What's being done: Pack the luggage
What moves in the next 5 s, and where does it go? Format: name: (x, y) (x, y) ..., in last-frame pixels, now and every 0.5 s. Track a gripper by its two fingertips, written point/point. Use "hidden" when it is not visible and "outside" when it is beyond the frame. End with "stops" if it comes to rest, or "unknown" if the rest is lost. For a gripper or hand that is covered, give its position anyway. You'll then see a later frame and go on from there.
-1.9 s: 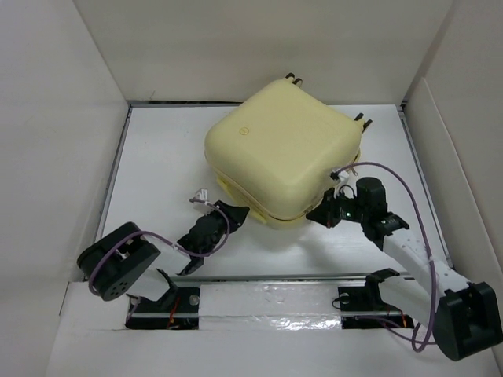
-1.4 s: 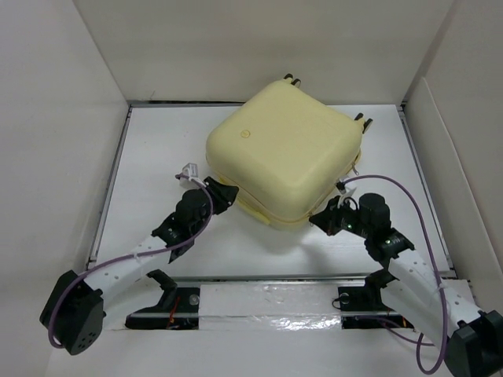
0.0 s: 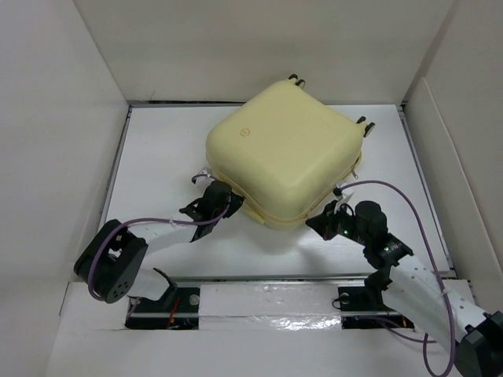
yellow hard-shell suitcase: (285, 153) (281, 153) (262, 148) (269, 147) (277, 146) (282, 159) (285, 164) (286, 166) (277, 166) stops
robot's left gripper: (238, 200)/(241, 198) (230, 205)/(234, 202) (235, 212)/(240, 209) (249, 208)/(254, 204) (258, 210)/(262, 206) (241, 214)/(256, 207) (201, 200)/(204, 198) (219, 204)/(221, 202) (209, 203)/(211, 201) (207, 203)/(209, 201) (198, 184)/(201, 180)
robot's right gripper: (305, 221)/(305, 221) (296, 214)/(296, 214) (297, 196)/(297, 196) (296, 220)/(296, 220) (260, 210)/(260, 210) (275, 220)/(275, 220) (286, 227)/(286, 227) (262, 228)/(262, 228) (216, 217)/(216, 217) (274, 179)/(274, 179) (356, 173)/(359, 174)

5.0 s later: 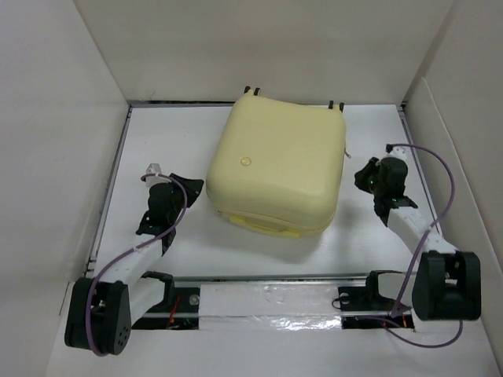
yellow hard-shell suitcase: (277, 166) (270, 158) (265, 156) (274, 157) (277, 156) (277, 156) (277, 155) (281, 153) (285, 151) (288, 162) (288, 165)
robot's left gripper: (198, 184)/(201, 180) (205, 192)/(209, 189) (227, 210)/(231, 208) (241, 213)/(245, 212) (247, 212)/(251, 210) (246, 212)/(250, 210) (247, 212)/(251, 210) (256, 206)/(259, 205) (247, 202)/(256, 198) (191, 146)/(204, 128) (206, 137)/(217, 117)
robot's right gripper: (356, 173)/(358, 174) (321, 145)/(328, 146) (309, 127)/(326, 128) (348, 95)/(348, 95) (282, 235)/(285, 232) (287, 232)/(296, 228) (286, 225)/(289, 224) (277, 230)/(277, 230) (273, 223)/(273, 223) (273, 242)/(273, 242) (273, 244)/(273, 244)

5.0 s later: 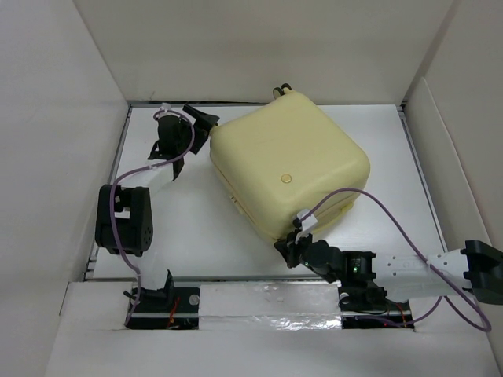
yellow hard-shell suitcase: (288, 165) (288, 165) (278, 163) (261, 161) (251, 164) (251, 160) (248, 154) (247, 154) (244, 154) (248, 153) (256, 155)
robot's left gripper: (206, 137)/(217, 117) (217, 130)/(220, 113) (213, 130)/(213, 118) (179, 167)/(180, 156) (163, 173)/(166, 161) (172, 178)/(177, 168) (161, 177)/(166, 166) (175, 177)/(181, 167) (163, 177)/(168, 165) (169, 174)/(180, 156) (159, 145)/(165, 139)
robot's right gripper: (273, 244)/(273, 244) (273, 245)/(273, 245) (275, 245)/(275, 245) (310, 218)/(310, 218) (292, 236)/(292, 236) (310, 197)/(310, 197) (293, 216)/(293, 216) (303, 205)/(303, 205) (292, 210)/(292, 210) (286, 210)/(297, 205) (297, 205)/(304, 202)

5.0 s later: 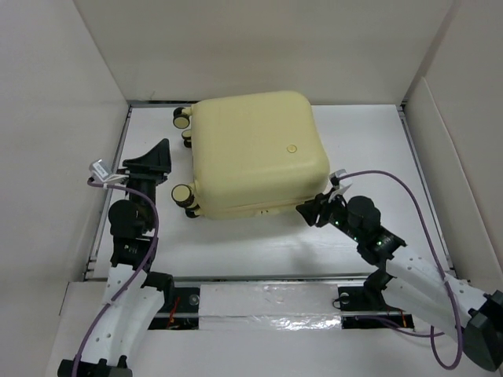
yellow hard-shell suitcase: (256, 155) (256, 155) (256, 155) (255, 153) (251, 149) (250, 145) stops
robot's left gripper: (159, 145)/(165, 139) (252, 118)/(254, 118) (278, 228)/(286, 231) (264, 214)/(276, 216) (271, 206)/(284, 208) (273, 203)/(285, 204) (253, 195)/(271, 194) (164, 172)/(178, 154) (158, 167)/(163, 144) (166, 159)/(168, 136) (171, 149)/(172, 132)
robot's right gripper: (297, 205)/(304, 202) (324, 195)/(324, 195) (317, 202)/(326, 199) (314, 195)/(317, 193) (310, 200)/(310, 200) (287, 211)/(287, 211) (281, 207)/(281, 207) (280, 209)/(280, 209) stops

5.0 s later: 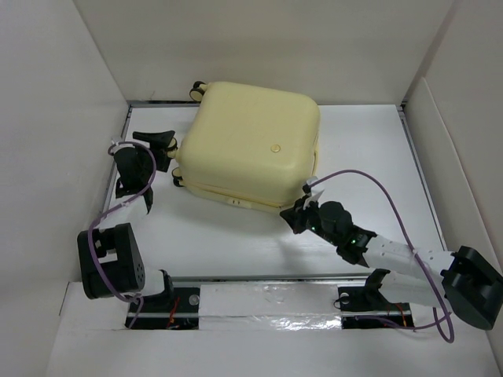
yellow hard-shell suitcase: (249, 145) (262, 151) (275, 158) (265, 159) (277, 154) (285, 149) stops
robot's left gripper: (171, 149)/(172, 132) (178, 154)/(179, 144) (199, 180)/(205, 171) (195, 191)/(204, 182) (236, 190)/(244, 186) (264, 188)/(271, 186) stops
robot's right gripper: (279, 213)/(279, 213) (277, 212)/(277, 212) (229, 222)/(229, 222) (232, 226)/(232, 226) (281, 202)/(281, 202) (296, 215)/(305, 209) (293, 212)/(302, 206) (293, 212)/(303, 205) (288, 212)/(296, 207) (284, 218)/(290, 215) (289, 212)/(296, 209)

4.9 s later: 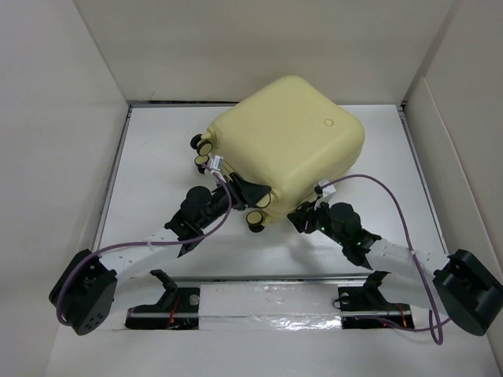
robot's left gripper: (263, 188)/(270, 187) (262, 188)/(269, 186) (272, 186)/(278, 184) (272, 188)/(278, 185) (203, 153)/(217, 141) (179, 155)/(196, 144) (193, 145)/(221, 150) (184, 147)/(213, 152) (184, 136)/(213, 143) (193, 146)/(213, 151) (198, 149)/(215, 152)
robot's right gripper: (288, 213)/(296, 210) (292, 210)/(292, 210) (284, 217)/(284, 217) (257, 209)/(257, 209) (261, 219)/(261, 219) (261, 221)/(261, 221) (261, 220)/(261, 220) (260, 218)/(260, 218) (260, 218)/(260, 218) (261, 219)/(261, 219) (275, 213)/(275, 213)

